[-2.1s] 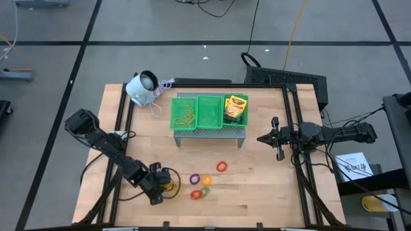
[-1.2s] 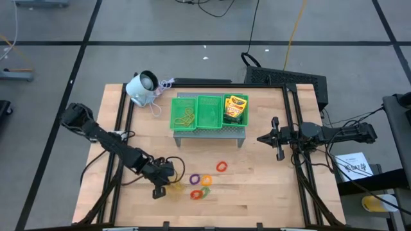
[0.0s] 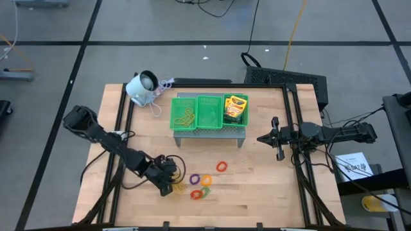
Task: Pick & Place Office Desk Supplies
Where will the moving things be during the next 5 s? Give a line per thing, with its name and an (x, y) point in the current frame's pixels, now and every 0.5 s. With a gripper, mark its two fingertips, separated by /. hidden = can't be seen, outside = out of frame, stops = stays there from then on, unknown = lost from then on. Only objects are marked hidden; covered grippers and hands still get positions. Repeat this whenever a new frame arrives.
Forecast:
yellow rubber band: (177, 182) (178, 180) (178, 179) (178, 179) (179, 176) (180, 164) (181, 141) (182, 119) (183, 106) (185, 109) (186, 111)
robot's left gripper: (174, 176)/(175, 181) (175, 179)/(176, 184) (175, 180)/(175, 181) (179, 178)/(179, 178) (183, 168)/(183, 168) (182, 157)/(182, 157) (178, 138)/(178, 138) (178, 111)/(178, 112) (176, 96)/(176, 96) (179, 101)/(179, 102) (184, 105)/(184, 106)

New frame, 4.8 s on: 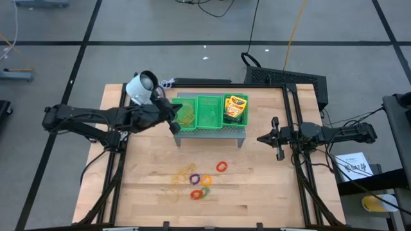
robot's left gripper: (182, 104)/(182, 105) (183, 105)/(184, 106) (188, 108)/(189, 109) (188, 155)/(187, 157) (185, 194)/(184, 196) (186, 172)/(186, 178) (184, 173)/(184, 183) (183, 179)/(182, 189) (184, 179)/(183, 186) (184, 181)/(184, 181) (185, 181)/(185, 181)

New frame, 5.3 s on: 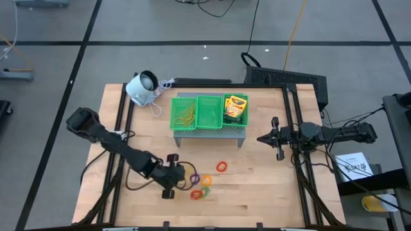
yellow rubber band: (187, 172) (184, 175) (182, 158) (180, 140) (178, 123) (180, 115) (183, 110) (184, 110) stops
robot's left gripper: (183, 179)/(183, 180) (181, 174)/(181, 174) (180, 164)/(180, 165) (176, 144)/(177, 144) (174, 123)/(174, 123) (176, 105)/(176, 106) (181, 99)/(181, 99) (182, 100)/(182, 101) (182, 100)/(182, 101) (185, 103)/(185, 103) (186, 102)/(187, 102)

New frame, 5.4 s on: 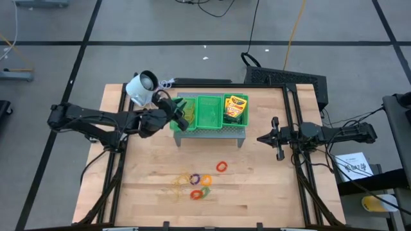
robot's left gripper: (183, 98)/(186, 102) (180, 102)/(187, 110) (176, 149)/(172, 160) (184, 172)/(180, 182) (187, 174)/(184, 183) (189, 176)/(187, 185) (191, 178)/(189, 187) (187, 175)/(185, 184) (187, 177)/(186, 180) stops

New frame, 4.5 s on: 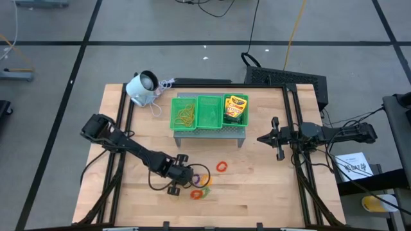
yellow rubber band: hidden hidden hidden (188, 180) (187, 174) (186, 166) (183, 142) (184, 120) (185, 110) stops
robot's left gripper: (186, 177)/(185, 179) (187, 177)/(187, 178) (187, 178)/(187, 178) (188, 177)/(188, 178) (185, 169)/(185, 170) (183, 157)/(183, 157) (180, 136)/(180, 136) (180, 113)/(180, 113) (181, 102)/(182, 102) stops

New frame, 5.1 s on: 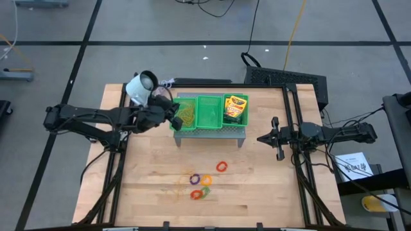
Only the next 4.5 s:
robot's left gripper: (179, 104)/(179, 104) (180, 106)/(180, 107) (181, 107)/(181, 107) (179, 105)/(184, 108) (178, 103)/(185, 109) (180, 101)/(186, 107) (180, 104)/(185, 112) (182, 126)/(181, 137) (186, 172)/(180, 184) (195, 174)/(192, 184)

